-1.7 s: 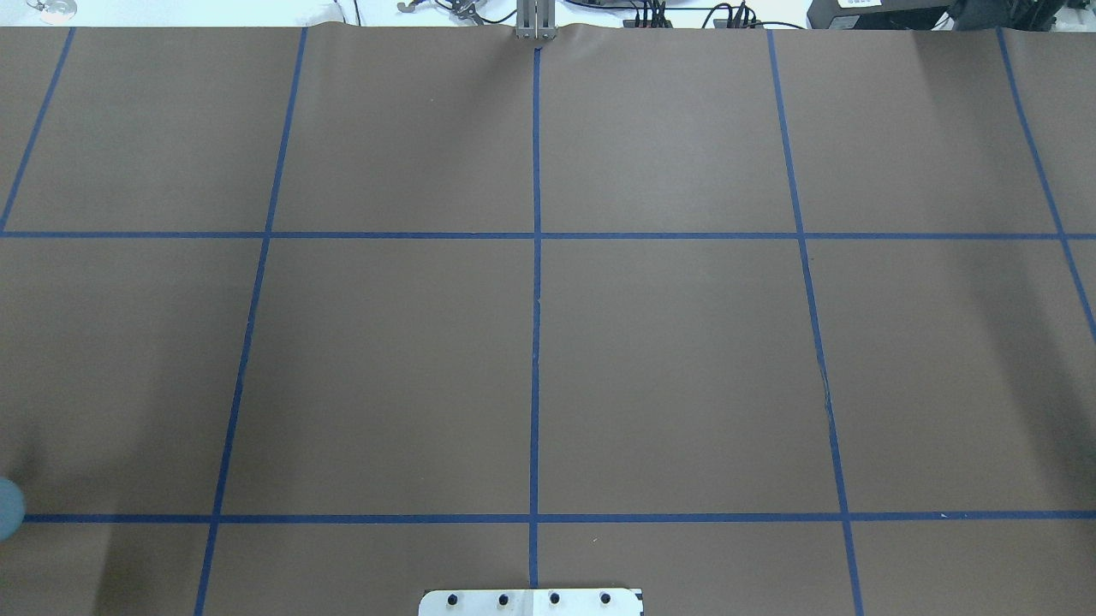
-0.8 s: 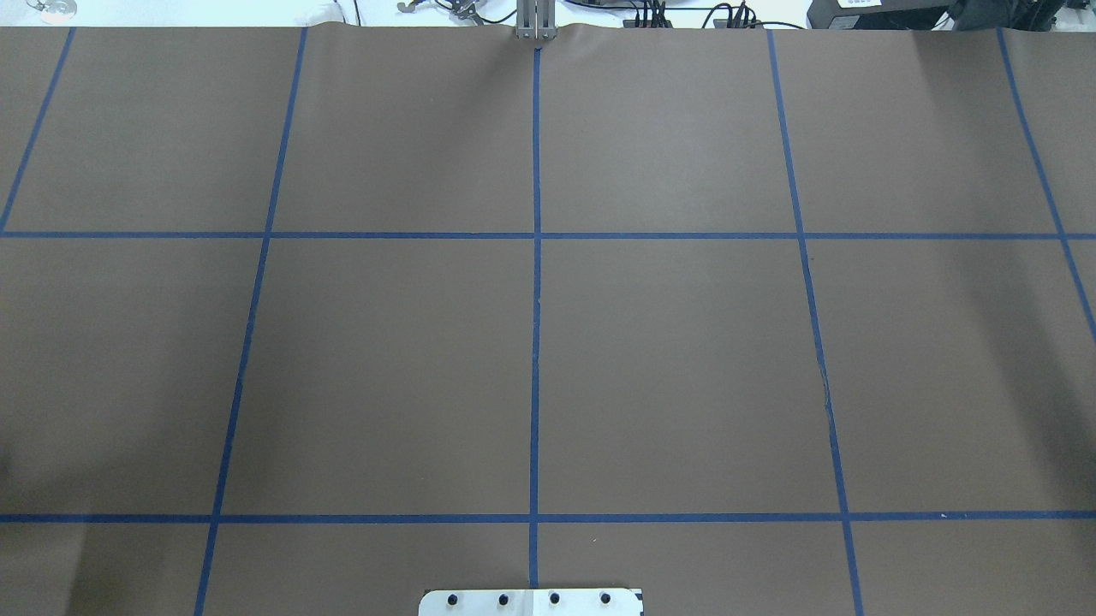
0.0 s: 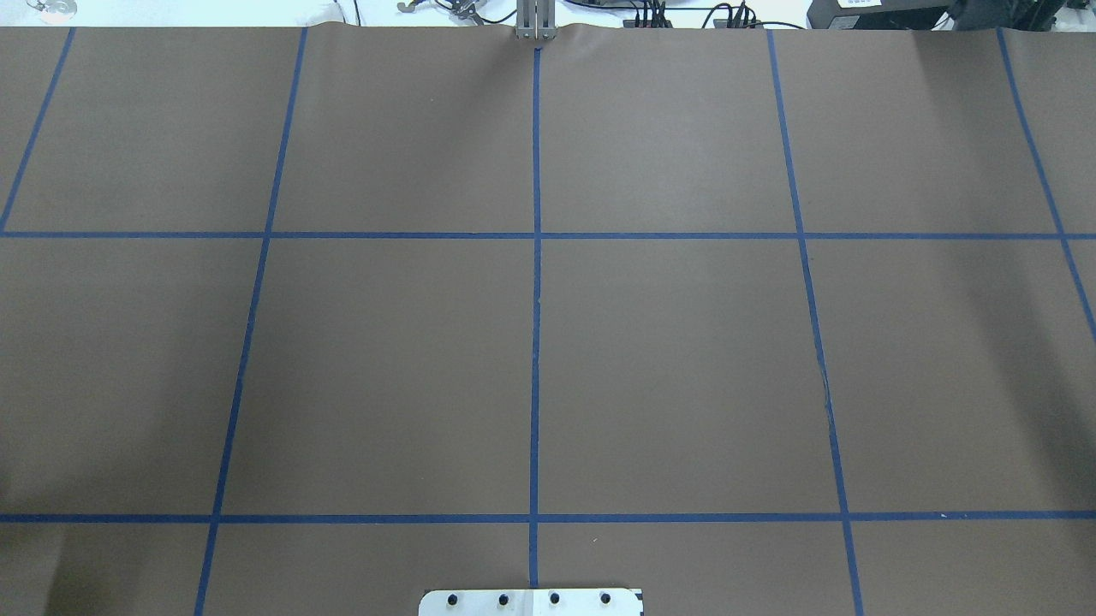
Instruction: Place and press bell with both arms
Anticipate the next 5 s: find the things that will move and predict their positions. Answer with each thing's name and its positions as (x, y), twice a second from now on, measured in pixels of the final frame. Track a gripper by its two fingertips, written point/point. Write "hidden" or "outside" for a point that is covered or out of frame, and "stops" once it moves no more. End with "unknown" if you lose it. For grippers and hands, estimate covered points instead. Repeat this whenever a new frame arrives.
blue bell with cream button: hidden hidden hidden hidden hidden hidden hidden (373, 121) (460, 132) (538, 163) (564, 211)
robot's left gripper: outside outside outside outside outside outside (75, 134)/(122, 113) (287, 115)/(331, 105) (452, 127)/(494, 131) (529, 145)/(567, 162) (553, 202)/(587, 225)

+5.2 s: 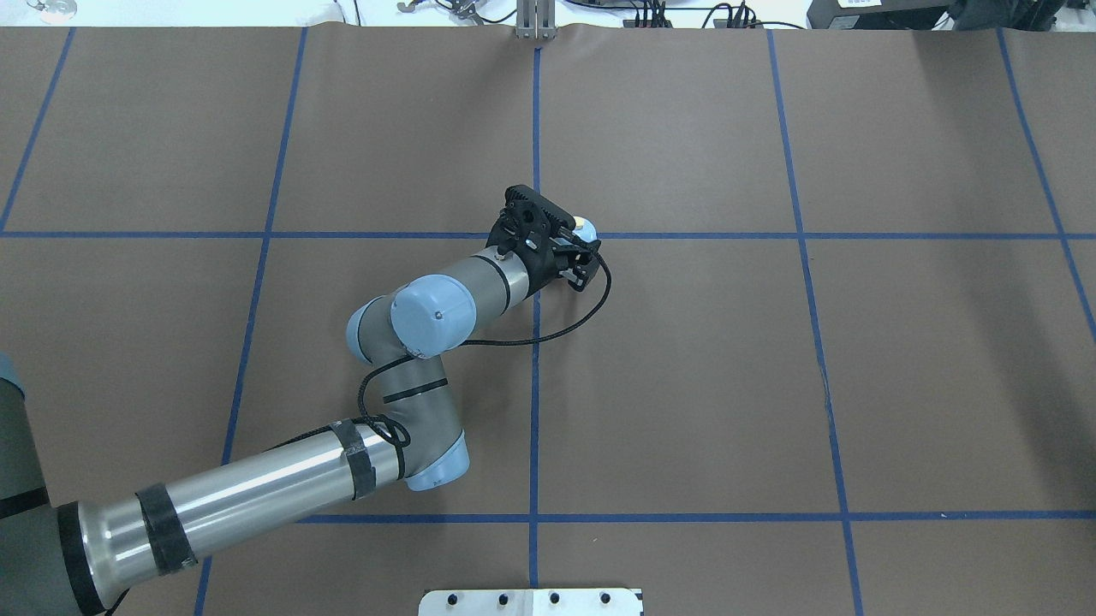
blue bell with cream button: (575, 236) (569, 251) (572, 262) (573, 274) (577, 280) (575, 291) stops
robot's left gripper: (562, 220)/(595, 242) (555, 235)/(588, 259) (559, 245)/(591, 269) (559, 256)/(591, 280) (563, 263)/(596, 287) (560, 261)/(602, 289) (541, 223)/(590, 252) (407, 157)/(457, 179) (225, 116)/(276, 139) (82, 129)/(133, 158) (19, 135)/(78, 162)
robot's right gripper: outside outside outside outside outside outside outside outside (955, 155)/(1022, 161) (808, 176)/(876, 185) (678, 231)/(745, 244)

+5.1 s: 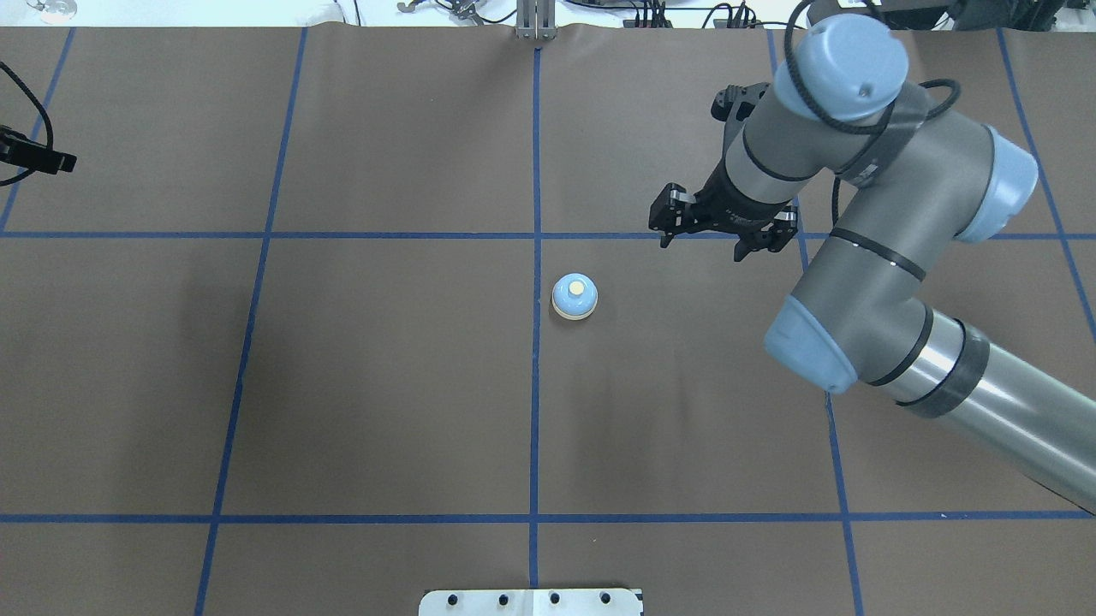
robot's left gripper: (12, 135)/(71, 163) outside/(58, 166) outside/(57, 168) outside/(58, 167) outside/(59, 166) outside/(60, 164) outside/(59, 163) outside/(59, 163) outside/(48, 166) outside outside
robot's right gripper: (665, 238)/(731, 250) (598, 243)/(630, 250) (584, 258)/(584, 258) (577, 265)/(577, 265) (576, 280)/(576, 280) (576, 282)/(576, 282) (570, 248)/(570, 248) (602, 192)/(615, 196) (749, 178)/(807, 179) (970, 184)/(1042, 162) outside

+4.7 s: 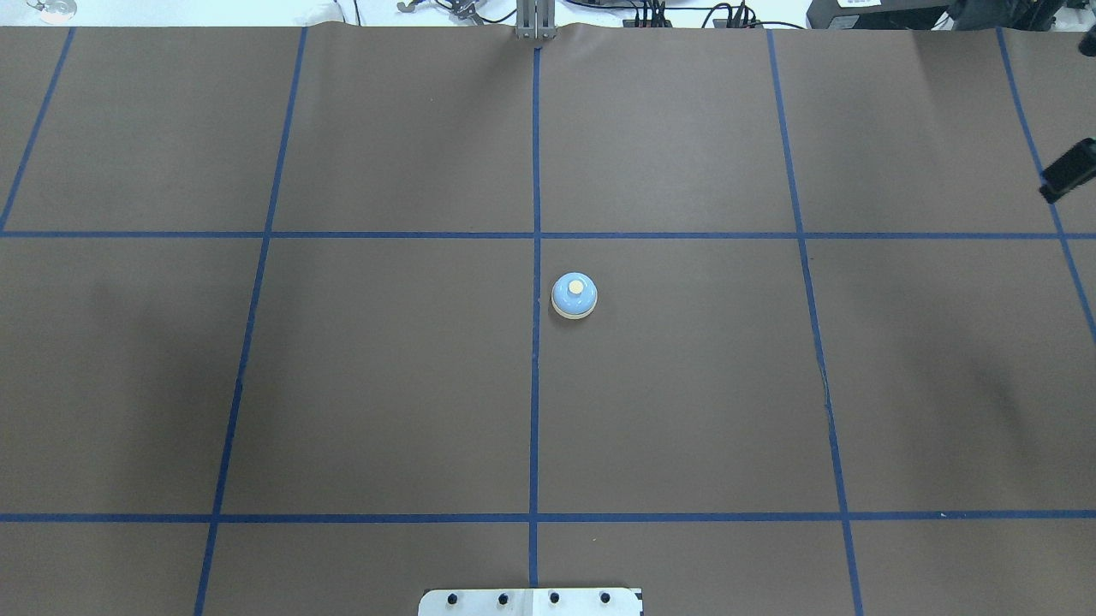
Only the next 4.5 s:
robot's right gripper: (1044, 195)/outside outside outside outside outside stops

